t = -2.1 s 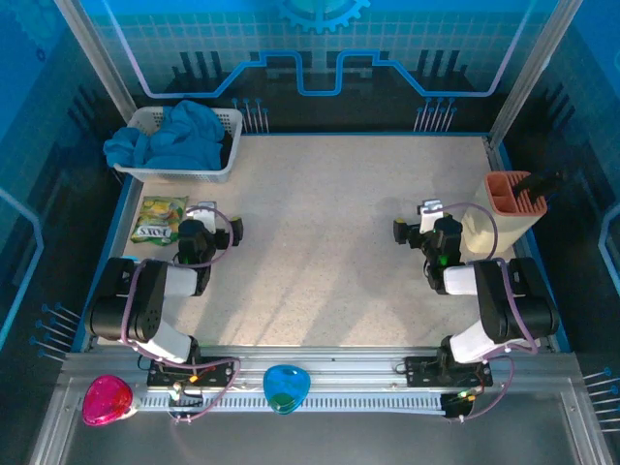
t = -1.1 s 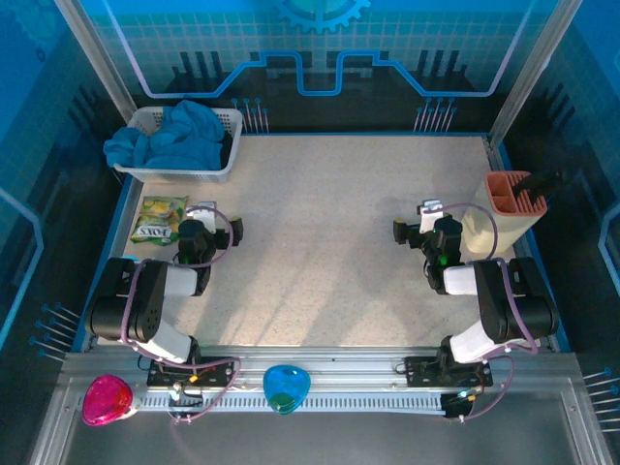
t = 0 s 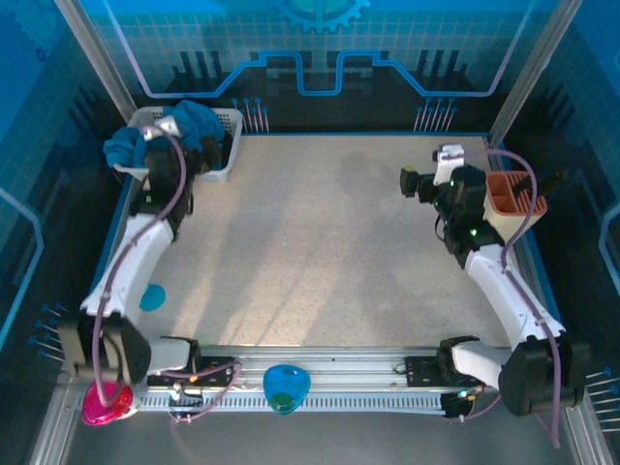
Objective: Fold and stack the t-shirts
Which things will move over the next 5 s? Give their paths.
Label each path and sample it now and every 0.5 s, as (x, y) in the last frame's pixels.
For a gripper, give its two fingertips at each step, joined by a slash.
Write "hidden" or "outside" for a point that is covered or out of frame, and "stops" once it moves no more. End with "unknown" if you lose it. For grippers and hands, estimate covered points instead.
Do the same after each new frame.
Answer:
teal t-shirt: (170, 141) (170, 141) (170, 141) (170, 141) (168, 134) (208, 160) (258, 188) (299, 227) (312, 237) (316, 235) (325, 227)
robot's left gripper: (168, 154)/(205, 141) (170, 151)/(193, 140) (179, 156)/(197, 147) (194, 158)/(194, 158) (182, 120)/(183, 119) (247, 129)/(247, 129) (333, 196)/(334, 196) (390, 245)/(391, 245) (339, 207)/(374, 218) (251, 231)/(275, 226) (266, 249)/(276, 247)
robot's right gripper: (409, 169)/(447, 166) (393, 199)/(428, 194) (391, 210)/(425, 206) (393, 211)/(428, 206) (394, 212)/(429, 208) (395, 216)/(429, 212) (394, 217)/(428, 212) (403, 217)/(439, 214) (396, 219)/(431, 216) (338, 237)/(365, 233) (329, 227)/(342, 225)

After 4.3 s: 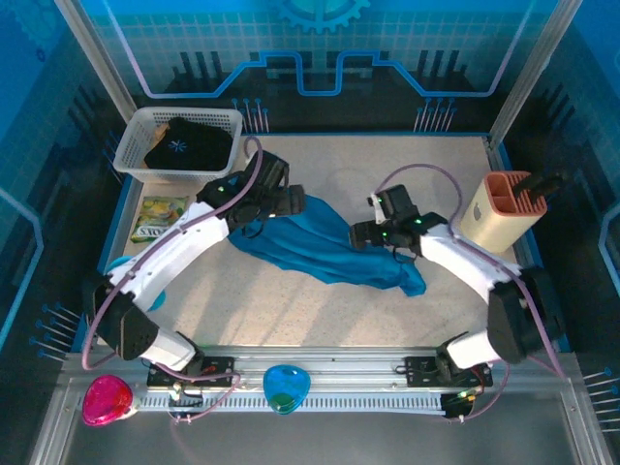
teal t-shirt: (312, 237) (321, 230) (331, 223) (334, 222) (328, 228) (326, 230) (327, 230) (331, 231) (344, 238) stops
robot's left gripper: (263, 202)/(297, 199) (262, 244)/(277, 241) (272, 248)/(279, 247) (320, 274)/(332, 274) (356, 266)/(378, 268) (282, 209)/(306, 204) (252, 214)/(278, 207) (264, 222)/(264, 222) (284, 250)/(284, 250) (295, 264)/(322, 262) (231, 245)/(248, 238)
robot's right gripper: (356, 236)/(387, 230) (324, 232)/(347, 229) (336, 213)/(337, 213) (335, 184)/(335, 184) (334, 188)/(357, 185) (367, 243)/(389, 246) (356, 269)/(373, 271) (377, 270)/(377, 270) (415, 250)/(415, 250) (428, 234)/(431, 234) (399, 232)/(414, 233)

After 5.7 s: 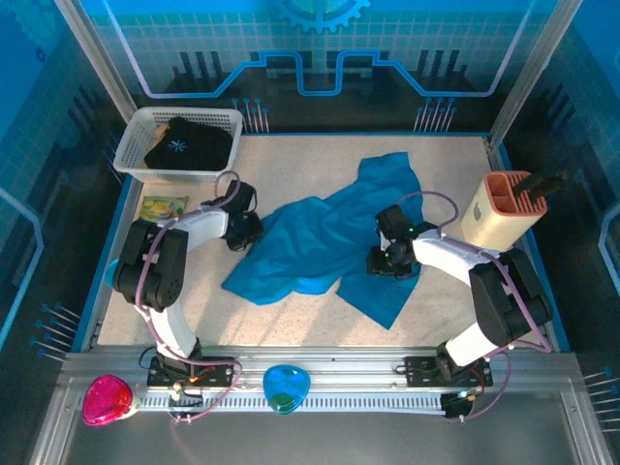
teal t-shirt: (344, 241) (343, 234) (342, 227) (342, 227) (342, 227) (342, 227) (344, 226) (345, 225) (347, 225) (352, 226) (357, 227)
robot's left gripper: (253, 237)/(253, 237) (252, 166)/(252, 165) (247, 175)/(269, 171) (229, 183)/(252, 177) (222, 233)/(242, 225) (196, 227)/(219, 215) (195, 234)/(218, 223) (211, 241)/(232, 233) (244, 239)/(260, 234) (256, 226)/(256, 226) (271, 195)/(284, 195)
robot's right gripper: (372, 270)/(384, 270) (377, 276)/(388, 279) (403, 279)/(415, 283) (399, 270)/(411, 272) (343, 257)/(359, 252) (283, 267)/(291, 256) (292, 253)/(292, 253) (318, 229)/(318, 229) (322, 224)/(322, 223) (328, 236)/(328, 236) (329, 228)/(329, 228)

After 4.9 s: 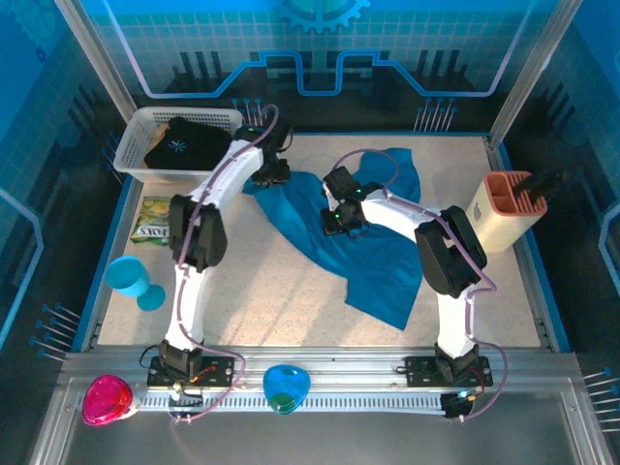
teal t-shirt: (356, 227) (358, 228) (358, 228) (358, 228) (358, 228) (353, 231) (344, 237) (337, 242) stops
robot's left gripper: (271, 185)/(276, 185) (260, 207)/(285, 208) (261, 220)/(276, 218) (266, 211)/(279, 208) (274, 212)/(274, 212) (253, 211)/(254, 211) (217, 266)/(217, 266) (204, 289)/(219, 284) (215, 256)/(240, 246) (225, 230)/(246, 219) (242, 207)/(242, 206)
robot's right gripper: (329, 229)/(329, 229) (330, 230)/(330, 230) (332, 232)/(333, 232) (335, 235)/(335, 235) (336, 236)/(336, 236) (341, 237)/(341, 237) (351, 251)/(351, 251) (358, 254)/(359, 254) (386, 253)/(387, 253) (375, 230)/(380, 232) (394, 238)/(399, 241)

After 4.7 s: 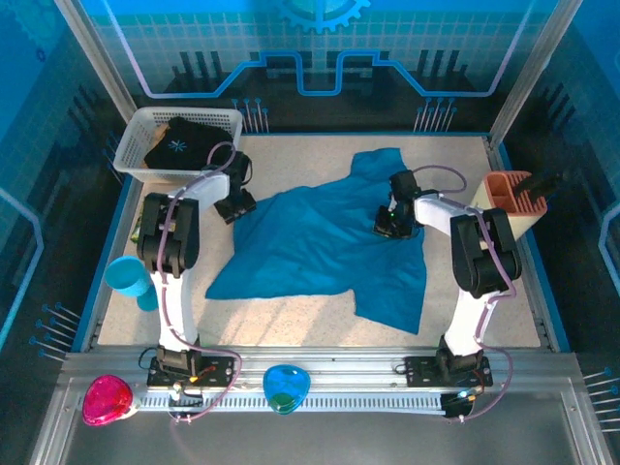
teal t-shirt: (337, 242) (341, 243) (344, 244) (351, 247) (356, 250) (356, 250) (356, 250) (356, 250) (356, 250) (355, 249) (346, 243)
robot's left gripper: (233, 219)/(245, 213) (243, 206)/(243, 206) (258, 204)/(259, 204) (290, 225)/(291, 225) (292, 262)/(317, 269) (296, 267)/(304, 267) (290, 279)/(301, 278) (291, 281)/(298, 280) (294, 279)/(296, 279) (294, 266)/(294, 266) (261, 161)/(262, 161)
robot's right gripper: (378, 231)/(382, 233) (407, 242)/(412, 245) (414, 240)/(419, 243) (416, 233)/(422, 236) (413, 231)/(419, 234) (411, 231)/(417, 234) (411, 231)/(417, 234) (411, 232)/(417, 235) (411, 232)/(416, 235) (411, 232)/(416, 235) (408, 236)/(414, 239)

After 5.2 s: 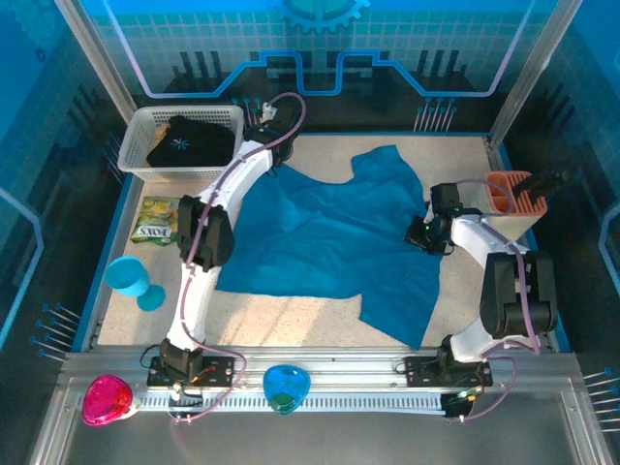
teal t-shirt: (338, 239) (338, 237) (338, 237) (338, 237) (340, 235) (342, 234) (342, 234) (343, 234) (343, 234) (343, 232) (345, 225)
robot's left gripper: (253, 145)/(253, 145) (242, 133)/(260, 140) (251, 127)/(282, 138) (272, 224)/(303, 231) (270, 254)/(299, 254) (270, 255)/(300, 254) (285, 231)/(318, 232) (241, 253)/(273, 248) (233, 256)/(264, 248) (237, 258)/(263, 252) (245, 246)/(263, 241)
robot's right gripper: (408, 240)/(414, 243) (415, 239)/(421, 243) (418, 192)/(425, 195) (412, 184)/(419, 185) (428, 181)/(429, 181) (434, 178)/(437, 179) (439, 185)/(456, 190) (425, 265)/(436, 270) (427, 261)/(435, 266) (431, 256)/(434, 258) (434, 243)/(434, 243)

